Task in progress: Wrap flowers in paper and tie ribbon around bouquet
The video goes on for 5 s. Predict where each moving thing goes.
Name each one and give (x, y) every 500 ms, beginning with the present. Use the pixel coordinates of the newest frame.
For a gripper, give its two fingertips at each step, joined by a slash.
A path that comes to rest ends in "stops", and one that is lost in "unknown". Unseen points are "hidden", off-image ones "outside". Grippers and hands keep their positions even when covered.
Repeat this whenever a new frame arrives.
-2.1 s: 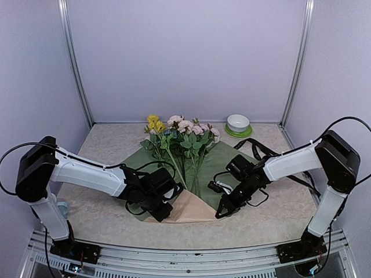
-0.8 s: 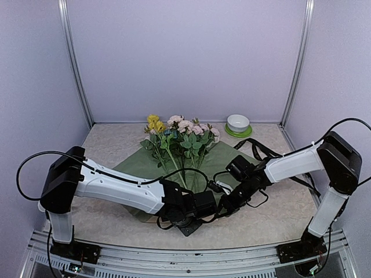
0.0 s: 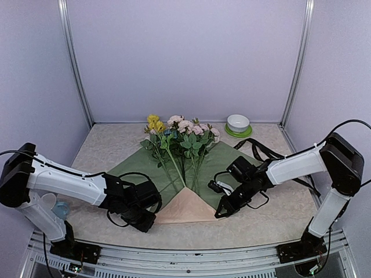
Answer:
robot's left gripper: (147, 225)/(150, 227) (156, 210)/(160, 211) (162, 219)/(164, 220) (163, 221)/(164, 222) stops
robot's right gripper: (217, 216)/(217, 216) (218, 216)/(218, 216) (218, 215)/(219, 215) (230, 189)/(235, 187) (190, 217)/(190, 217) (213, 219)/(213, 219) (236, 218)/(237, 218) (220, 195)/(221, 195) (201, 202)/(202, 202) (211, 188)/(222, 186) (235, 177)/(249, 179)

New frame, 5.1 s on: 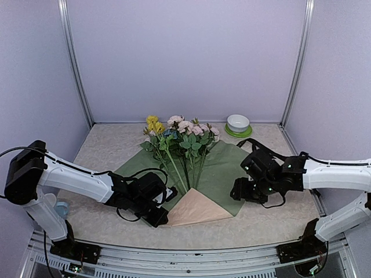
green and peach wrapping paper: (184, 181) (184, 181) (184, 181) (184, 181) (183, 181) (181, 180) (180, 180) (181, 181) (181, 181) (180, 181) (173, 181)
robot's left gripper: (165, 222)/(167, 223) (165, 222)/(167, 223) (165, 222)/(167, 223) (164, 221)/(168, 224) (187, 211)/(191, 215) (186, 214)/(191, 218) (186, 214)/(191, 217) (186, 214)/(191, 217) (186, 212)/(191, 216) (195, 204)/(202, 209) (195, 205)/(201, 208)
robot's right gripper: (230, 194)/(246, 197) (223, 216)/(236, 222) (227, 213)/(233, 217) (230, 214)/(230, 214) (230, 211)/(230, 211) (218, 202)/(220, 202) (221, 213)/(235, 216) (211, 211)/(223, 214) (220, 209)/(220, 209) (223, 210)/(223, 210) (209, 207)/(209, 207)

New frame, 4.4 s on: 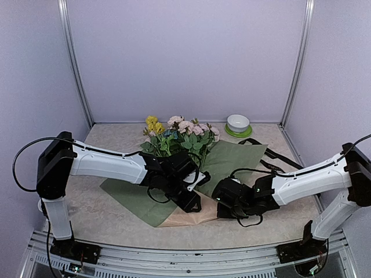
green and peach wrapping paper: (181, 181) (175, 181) (168, 181) (170, 181) (179, 181) (171, 181) (162, 182) (164, 182) (164, 182) (164, 182) (161, 186)
robot's left gripper: (193, 205)/(200, 210) (195, 205)/(201, 209) (193, 206)/(199, 208) (194, 206)/(199, 208) (194, 206)/(199, 207) (195, 205)/(200, 207) (193, 205)/(198, 206) (161, 152)/(170, 150) (185, 170)/(193, 166) (177, 167)/(177, 167) (162, 178)/(162, 178)
robot's right gripper: (222, 210)/(223, 210) (215, 207)/(215, 207) (199, 208)/(199, 208) (201, 216)/(217, 207) (213, 208)/(220, 207) (215, 206)/(215, 206) (198, 215)/(198, 215) (197, 217)/(197, 217) (196, 218)/(196, 217) (195, 219)/(197, 216) (200, 226)/(206, 211)

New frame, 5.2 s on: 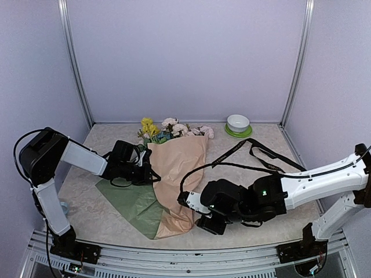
green and peach wrapping paper: (160, 186) (159, 186) (158, 188) (158, 188) (158, 189) (159, 190) (161, 193) (162, 196) stops
bunch of artificial flowers: (174, 149) (174, 149) (174, 150) (173, 150) (173, 151) (173, 151) (173, 154) (171, 156) stops
robot's left gripper: (159, 179)/(159, 179) (159, 180)/(159, 180) (159, 180)/(159, 180) (158, 180)/(158, 180) (157, 180)/(157, 180) (158, 180)/(158, 180) (163, 175)/(163, 175) (162, 190)/(162, 190) stops
robot's right gripper: (196, 223)/(202, 208) (182, 205)/(184, 204) (176, 233)/(176, 233) (195, 231)/(197, 227) (184, 226)/(190, 223) (190, 229)/(190, 229) (203, 231)/(203, 231) (208, 235)/(209, 235) (192, 193)/(196, 192) (211, 188)/(212, 188) (201, 208)/(208, 205)

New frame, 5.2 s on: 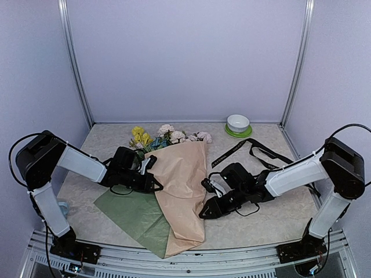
green and peach wrapping paper: (162, 197) (162, 198) (162, 199) (162, 199) (162, 199) (162, 198) (162, 195) (163, 184) (163, 178) stops
bunch of artificial flowers: (170, 156) (171, 157) (171, 157) (171, 157) (171, 157) (171, 157) (172, 154) (179, 148) (181, 145) stops
robot's left gripper: (162, 188)/(162, 188) (162, 188)/(162, 188) (163, 189)/(163, 189) (164, 190)/(164, 190) (164, 190)/(164, 190) (164, 189)/(164, 189) (165, 185)/(165, 185) (157, 167)/(163, 166) (155, 207)/(158, 208) (156, 227)/(157, 227) (169, 224)/(169, 224)
robot's right gripper: (200, 216)/(206, 215) (203, 219)/(203, 219) (212, 224)/(213, 224) (195, 201)/(195, 200) (209, 207)/(210, 207) (190, 212)/(190, 212) (179, 236)/(179, 236) (170, 220)/(171, 220) stops

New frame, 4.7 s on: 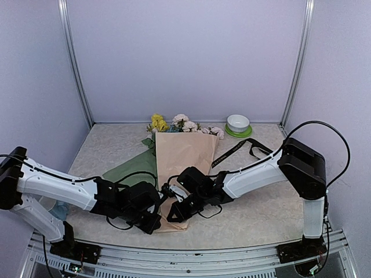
green and peach wrapping paper: (163, 178) (163, 178) (163, 178) (163, 178) (163, 178) (163, 178) (163, 178) (163, 178) (165, 178) (170, 177) (176, 175)
robot's left gripper: (158, 225)/(160, 226) (170, 224)/(170, 224) (158, 235)/(158, 235) (149, 236)/(150, 236) (160, 229)/(160, 229) (137, 228)/(145, 231) (105, 161)/(125, 150) (99, 183)/(116, 171) (118, 173)/(128, 163) (129, 171)/(129, 171) (151, 150)/(151, 150)

